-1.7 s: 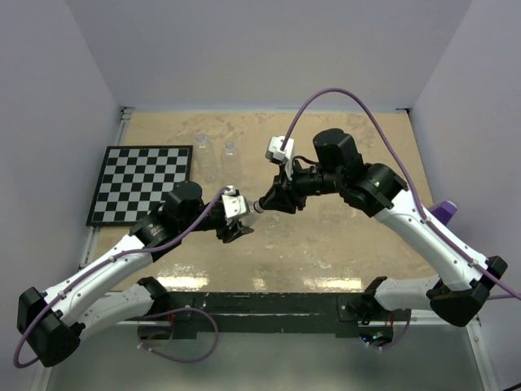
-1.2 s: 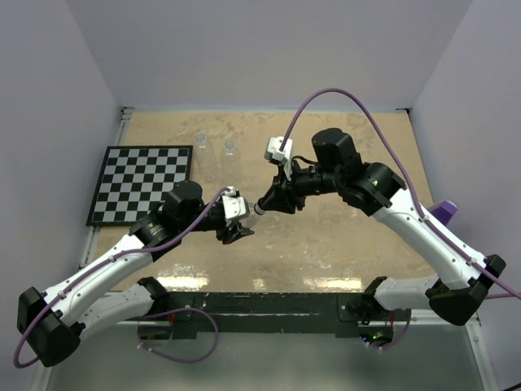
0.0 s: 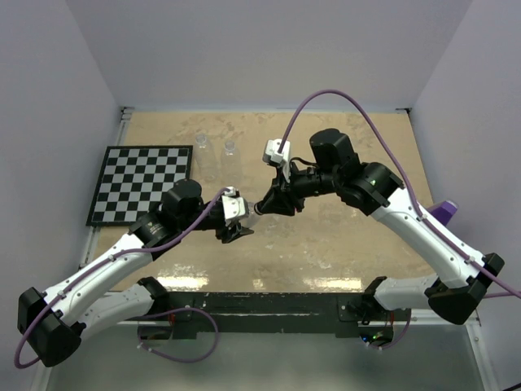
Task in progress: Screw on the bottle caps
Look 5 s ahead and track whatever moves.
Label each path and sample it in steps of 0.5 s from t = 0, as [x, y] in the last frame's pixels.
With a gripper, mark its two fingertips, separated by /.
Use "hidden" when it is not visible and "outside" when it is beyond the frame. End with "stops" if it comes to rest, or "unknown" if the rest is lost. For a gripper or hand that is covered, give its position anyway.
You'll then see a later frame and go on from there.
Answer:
clear plastic bottle: [247, 216] [247, 215] [247, 214] [250, 210] [253, 203] [253, 206] [254, 210] [253, 212] [251, 213] [251, 208] [251, 202]
black bottle cap: [259, 208] [258, 205] [258, 203] [259, 199] [260, 190] [259, 193] [259, 197] [259, 200] [259, 202] [259, 195] [257, 188]
robot's left gripper: [250, 211]/[254, 231] [249, 208]/[254, 227] [249, 206]/[256, 225] [252, 202]/[262, 220] [254, 194]/[266, 210] [258, 198]/[270, 214] [262, 205]/[268, 223] [260, 209]/[265, 228] [258, 209]/[263, 228] [257, 202]/[266, 219] [252, 194]/[264, 211]
robot's right gripper: [263, 209]/[264, 200] [261, 204]/[263, 196] [260, 202]/[263, 195] [259, 198]/[263, 191] [260, 189]/[265, 183] [262, 191]/[266, 184] [259, 194]/[262, 186] [262, 200]/[264, 192] [260, 203]/[263, 195] [261, 195]/[264, 188] [258, 188]/[262, 182]

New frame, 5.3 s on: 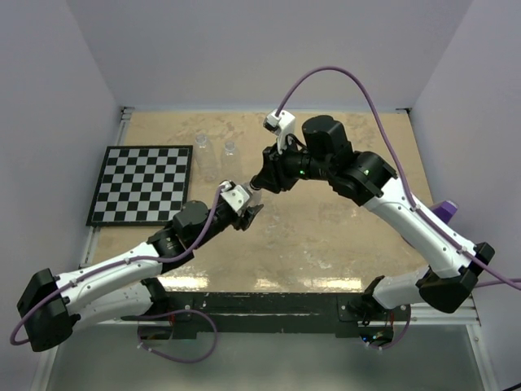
clear plastic bottle: [250, 198] [248, 195] [249, 193] [247, 191] [235, 186] [202, 169] [198, 177] [167, 184] stops
black bottle cap: [255, 183] [252, 180] [252, 178] hidden hidden [216, 214] hidden [201, 210] hidden hidden hidden
robot's left gripper: [250, 189]/[263, 203] [244, 187]/[260, 199] [244, 186]/[260, 197] [245, 185]/[262, 195] [237, 182]/[253, 192] [200, 168]/[218, 175] [197, 179]/[214, 186] [164, 177]/[185, 183] [160, 180]/[181, 185] stops
robot's right gripper: [255, 182]/[260, 176] [251, 177]/[258, 172] [250, 175]/[257, 171] [248, 173]/[261, 164] [260, 163]/[277, 152] [278, 171]/[295, 165] [267, 197]/[280, 189] [223, 219]/[233, 206] [201, 215]/[214, 201] [196, 216]/[205, 205] [200, 212]/[204, 207]

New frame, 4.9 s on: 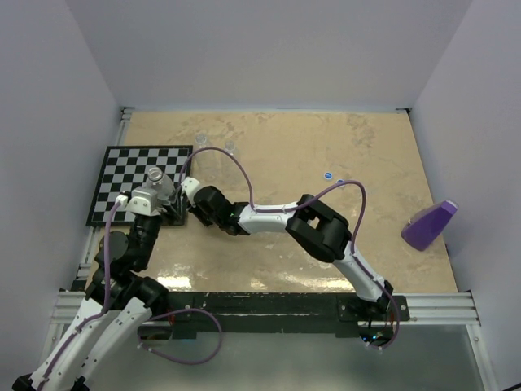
clear plastic bottle: [163, 186] [182, 189] [200, 195] [216, 205] [229, 214] [229, 214] [228, 213] [230, 213] [233, 215] [233, 213] [233, 208]
black bottle cap: hidden hidden [229, 191] [232, 197] [234, 201] [234, 203] [234, 200] [236, 200] [239, 201] [239, 200] [238, 196]
robot's left gripper: [158, 180]/[180, 184] [168, 180]/[189, 187] [211, 192]/[224, 207] [232, 206]/[239, 224] [235, 209]/[241, 227] [236, 211]/[241, 229] [236, 209]/[242, 228] [237, 209]/[242, 228] [244, 211]/[246, 231] [243, 208]/[247, 227] [240, 203]/[247, 222]
robot's right gripper: [200, 212]/[203, 207] [212, 213]/[216, 208] [244, 179]/[249, 173] [245, 195]/[248, 186] [237, 201]/[240, 193] [238, 204]/[240, 196] [237, 203]/[239, 195] [238, 202]/[240, 193] [242, 205]/[243, 196] [241, 203]/[242, 194] [240, 200]/[241, 191]

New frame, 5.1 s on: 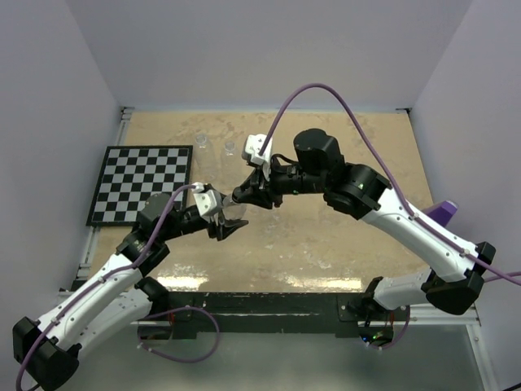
clear plastic bottle: [234, 207] [234, 203] [235, 199] [235, 196] [237, 196] [239, 196] [240, 193] stops
black bottle cap: [238, 195] [238, 190] [238, 185] [237, 181] [239, 179] [240, 180] [241, 177] [241, 175] stops
robot's left gripper: [241, 201]/[248, 220] [242, 194]/[251, 213] [241, 190]/[252, 207] [239, 187]/[252, 203] [242, 190]/[255, 205] [242, 190]/[255, 204] [239, 184]/[254, 197] [237, 182]/[253, 193] [237, 181]/[254, 192] [241, 178]/[258, 190] [237, 173]/[253, 184]
robot's right gripper: [239, 198]/[241, 189] [239, 192]/[242, 183] [240, 187]/[243, 179] [238, 183]/[242, 176] [239, 182]/[243, 175] [239, 183]/[244, 176] [238, 178]/[243, 172] [240, 176]/[246, 171] [240, 175]/[246, 170] [236, 185]/[251, 173] [249, 189]/[266, 171]

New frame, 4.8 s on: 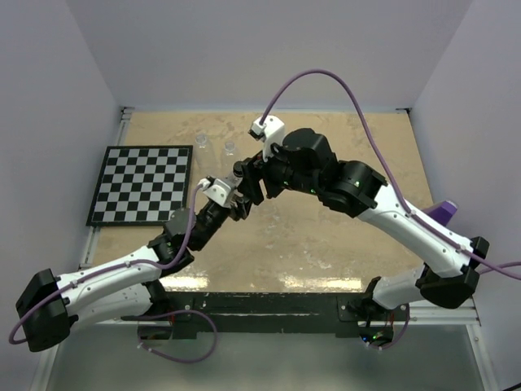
clear plastic bottle: [237, 187] [244, 194] [250, 201] [252, 206] [254, 207] [254, 202] [256, 193] [256, 187] [247, 180] [245, 184] [255, 205]
black bottle cap: [239, 169] [246, 177] [252, 185] [255, 191] [256, 192] [257, 187] [258, 177] [257, 169] [247, 162] [245, 168] [259, 190]
robot's left gripper: [240, 175]/[257, 186] [246, 180]/[258, 195] [261, 197]/[267, 216] [264, 200]/[268, 220] [266, 200]/[269, 220] [264, 196]/[269, 216] [256, 183]/[271, 198] [250, 179]/[268, 189] [245, 173]/[263, 183] [251, 179]/[264, 194] [266, 198]/[271, 218]
robot's right gripper: [239, 187]/[257, 171] [260, 182]/[272, 162] [261, 197]/[264, 171] [257, 200]/[258, 178] [255, 199]/[255, 183] [254, 192]/[255, 181] [254, 177]/[259, 169] [251, 170]/[259, 164] [246, 176]/[265, 162] [262, 175]/[276, 155] [260, 197]/[264, 171]

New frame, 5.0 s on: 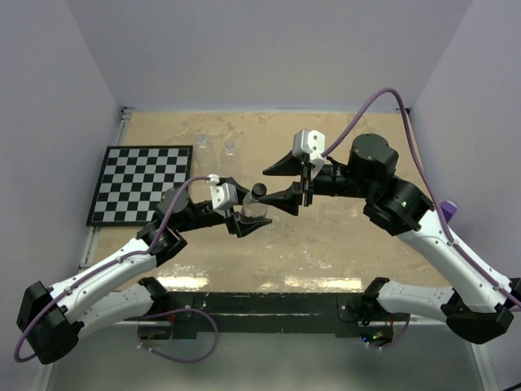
clear plastic bottle: [256, 205] [257, 210] [257, 209] [258, 200] [259, 191] [260, 185] [248, 185] [242, 199] [242, 208] [241, 213] [240, 215]
black bottle cap: [259, 191] [260, 196] [261, 195] [261, 186] [261, 176] [262, 169] [253, 171] [251, 188] [251, 198] [250, 203] [249, 207]
robot's left gripper: [266, 198]/[271, 219] [269, 204]/[272, 225] [270, 204]/[273, 225] [271, 204]/[273, 225] [266, 189]/[277, 207] [254, 177]/[270, 190] [246, 176]/[258, 193] [244, 193]/[249, 212] [249, 206]/[250, 226] [249, 208]/[250, 228] [249, 211]/[250, 232]
robot's right gripper: [260, 197]/[264, 172] [259, 201]/[260, 181] [258, 203]/[258, 184] [258, 198]/[258, 187] [257, 184]/[260, 174] [254, 167]/[261, 160] [259, 177]/[279, 156] [280, 200]/[297, 164] [265, 213]/[267, 183] [254, 213]/[253, 191] [253, 217]/[251, 196]

